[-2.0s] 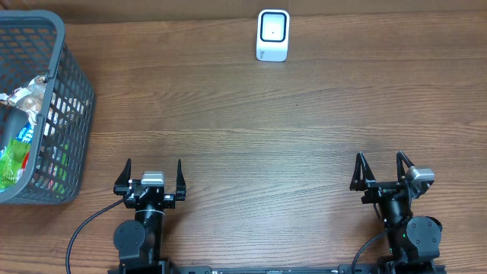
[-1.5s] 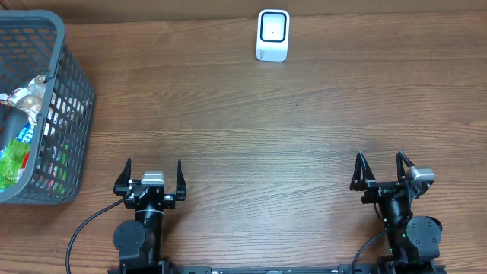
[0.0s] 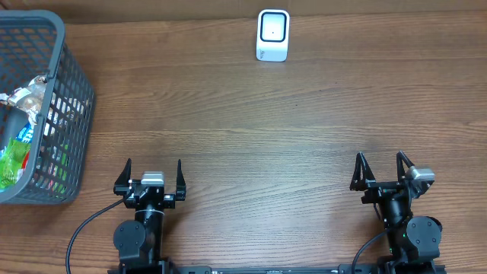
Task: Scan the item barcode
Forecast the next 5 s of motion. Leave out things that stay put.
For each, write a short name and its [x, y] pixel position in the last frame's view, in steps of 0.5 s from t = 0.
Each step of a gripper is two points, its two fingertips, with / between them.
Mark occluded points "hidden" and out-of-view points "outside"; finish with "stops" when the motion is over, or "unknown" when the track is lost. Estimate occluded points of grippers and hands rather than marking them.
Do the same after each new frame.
robot's left gripper: [132, 160]/[175, 161] [134, 160]/[176, 161] [144, 156]/[186, 163] [144, 152]/[189, 164] [130, 125]/[180, 140] [110, 41]/[162, 58] [55, 34]/[107, 30] outside [1, 116]/[27, 87] [25, 112]/[49, 87] [45, 100]/[46, 99]
robot's right gripper: [359, 154]/[397, 153] [357, 155]/[394, 152] [356, 155]/[393, 151] [368, 151]/[409, 144] [374, 137]/[422, 127] [361, 84]/[409, 75] [342, 81]/[383, 73] [341, 82]/[382, 75] [340, 82]/[381, 77] [339, 87]/[379, 83] [336, 87]/[375, 85]

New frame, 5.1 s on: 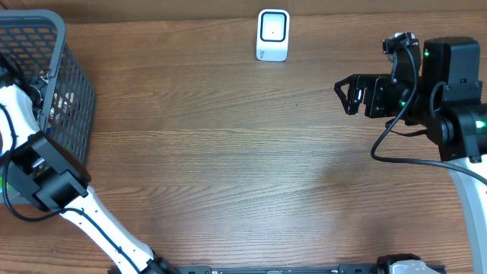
beige snack pouch: [37, 97] [17, 76] [80, 76] [142, 110] [169, 142] [170, 148] stops
green snack bag: [23, 164] [23, 164] [23, 164] [23, 164] [23, 164] [23, 164] [23, 164] [23, 164] [23, 162] [36, 150] [95, 99]
robot's left gripper: [44, 101]/[46, 99] [5, 77]/[8, 74] [49, 55]/[53, 53] [159, 106]/[162, 106] [159, 136]/[190, 131] [86, 49]/[133, 39] outside [1, 182]/[22, 145] [42, 193]/[58, 161] [50, 171]/[50, 171] [16, 90]/[16, 90]
robot's right gripper: [336, 87]/[375, 85] [336, 84]/[375, 82] [336, 74]/[375, 70] stops

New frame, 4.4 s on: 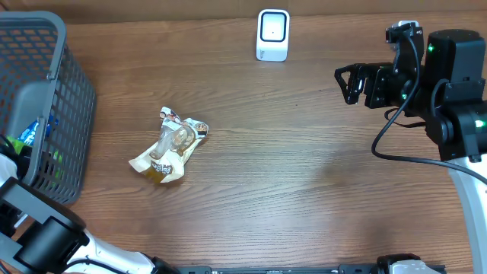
green snack bag: [24, 160] [83, 109] [142, 58] [199, 134] [208, 153] stops
robot's left gripper: [50, 173]/[50, 173] [9, 110]/[9, 110] [143, 85]/[144, 85] [200, 152]/[203, 152] [180, 116]/[204, 116] [36, 83]/[69, 61] outside/[5, 99] [24, 143]/[34, 115] [52, 132]/[57, 121] [55, 123]/[55, 123] [44, 86]/[44, 86]
robot's right gripper: [336, 74]/[375, 70] [336, 74]/[375, 70] [336, 74]/[375, 70] [336, 74]/[375, 71] [336, 77]/[375, 73] [336, 80]/[375, 77] [336, 81]/[375, 78] [336, 83]/[374, 81] stops

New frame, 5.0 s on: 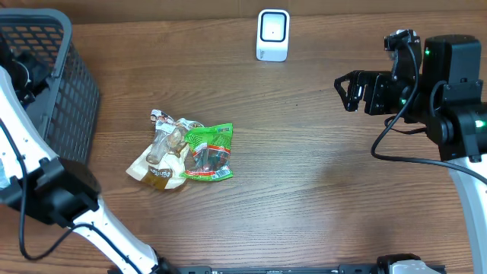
beige snack pouch: [164, 151] [164, 151] [164, 151] [162, 140] [157, 140] stops
blue Oreo pack: hidden hidden [163, 92] [184, 100] [204, 99] stops
light teal packet: [12, 167] [12, 167] [12, 167] [12, 167] [12, 167] [12, 167] [12, 167] hidden hidden hidden [110, 41]
robot's left gripper: [44, 86]/[44, 86] [66, 52]/[66, 52] [176, 98]/[176, 98] [182, 132]/[210, 130] [95, 70]/[128, 57] outside/[5, 105] outside/[4, 135] [14, 183]/[34, 152] [25, 170]/[26, 170] [15, 119]/[15, 119] [91, 63]/[91, 62]
robot's right gripper: [336, 83]/[374, 82] [336, 83]/[374, 82] [332, 83]/[369, 83] [329, 84]/[365, 85] [329, 83]/[365, 84] [328, 82]/[365, 83] [329, 85]/[365, 86] stops

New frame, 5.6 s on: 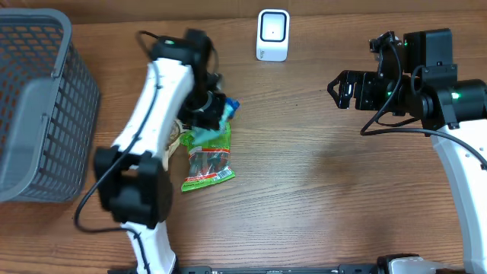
light teal packet: [212, 125] [248, 146] [248, 145] [248, 145] [248, 145] [246, 152] [246, 152] [241, 152] [243, 145] [272, 98] [297, 57]
robot's left gripper: [217, 130]/[217, 130] [227, 136]/[247, 138] [189, 60]/[211, 56] [179, 57]/[215, 50] stops
robot's right gripper: [329, 88]/[365, 90] [327, 88]/[363, 89] [300, 91]/[329, 95] [248, 127]/[268, 125] [252, 139]/[264, 143] [276, 146]/[276, 146] [249, 124]/[272, 130] [243, 139]/[260, 145] [245, 144]/[245, 145] [288, 75]/[289, 76] [305, 46]/[305, 46]

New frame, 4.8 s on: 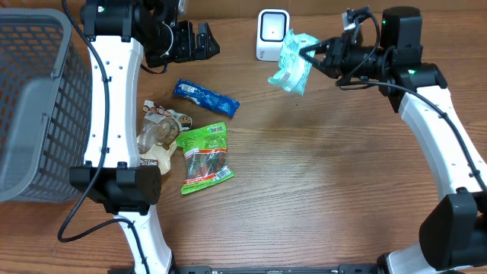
light teal packet: [294, 62] [302, 48] [282, 16] [288, 8] [285, 7] [283, 10] [270, 22] [302, 46] [372, 93] [403, 131] [408, 145]
robot's right gripper: [302, 54]/[302, 54] [310, 42]/[310, 43] [292, 8]/[293, 8] [289, 2]/[289, 2] [286, 6]/[286, 6] [284, 16]/[284, 16] [268, 27]/[268, 27] [299, 32]/[299, 32] [406, 90]/[407, 90] [407, 125]/[419, 137] [358, 96]/[379, 115]

